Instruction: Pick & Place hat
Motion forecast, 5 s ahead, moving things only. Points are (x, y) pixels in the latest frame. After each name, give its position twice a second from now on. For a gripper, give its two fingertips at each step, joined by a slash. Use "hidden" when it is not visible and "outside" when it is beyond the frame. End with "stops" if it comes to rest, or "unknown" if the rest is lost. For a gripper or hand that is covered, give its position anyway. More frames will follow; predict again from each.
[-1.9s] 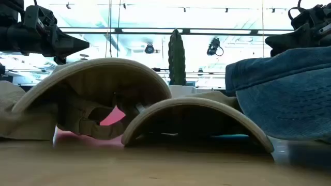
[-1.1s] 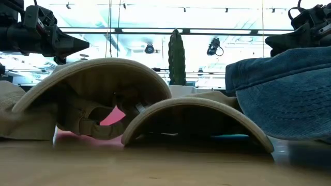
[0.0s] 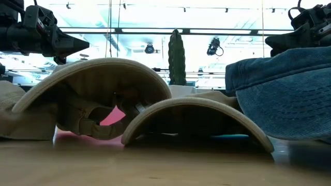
robot's right gripper: (267, 40)/(266, 41) (267, 40)/(266, 41) (268, 20)/(267, 21) outside outside outside outside outside outside outside outside

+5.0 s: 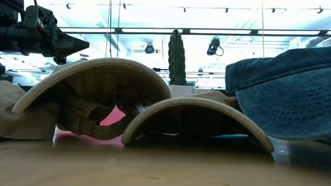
blue denim cap: (285, 93) (285, 93) (285, 93) (285, 93) (285, 93) (285, 93) (285, 93) (285, 93) (285, 93) (287, 99) (288, 107)

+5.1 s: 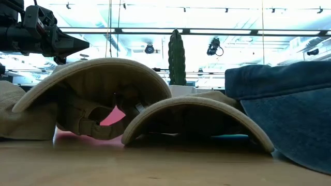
dark navy baseball cap: hidden hidden hidden hidden (277, 36) (246, 25) (207, 10) (194, 3) hidden hidden hidden

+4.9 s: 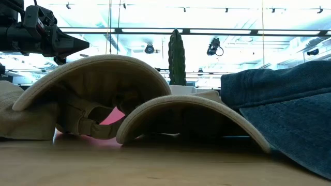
dark navy baseball cap: hidden hidden hidden (238, 1) (240, 5) (240, 16) (236, 33) (234, 48) (238, 62) (235, 68) (239, 76)
robot's right gripper: outside outside outside outside outside outside (232, 18)/(232, 18) (238, 29)/(238, 28) (237, 47)/(237, 47) (243, 48)/(243, 48) (251, 59)/(251, 59)

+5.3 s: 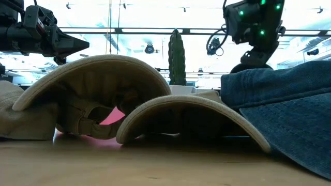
dark navy baseball cap: (248, 85) (242, 95) hidden hidden hidden hidden hidden hidden hidden hidden hidden
robot's right gripper: (261, 68)/(261, 68) (252, 74)/(252, 74) (244, 92)/(244, 92) (244, 102)/(245, 99) (244, 105)/(245, 99) (229, 76)/(234, 74) (218, 79)/(224, 80) (219, 90)/(226, 91) (222, 101)/(229, 101) (228, 104)/(229, 104) (237, 105)/(237, 105)

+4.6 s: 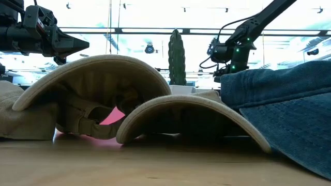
robot's right gripper: (230, 105)/(231, 105) (237, 105)/(237, 105) (238, 114)/(238, 113) (237, 115)/(238, 115) (236, 115)/(240, 113) (235, 97)/(241, 97) (228, 87)/(237, 90) (220, 76)/(228, 81) (211, 50)/(217, 58) (225, 31)/(228, 44) (250, 20)/(251, 35)

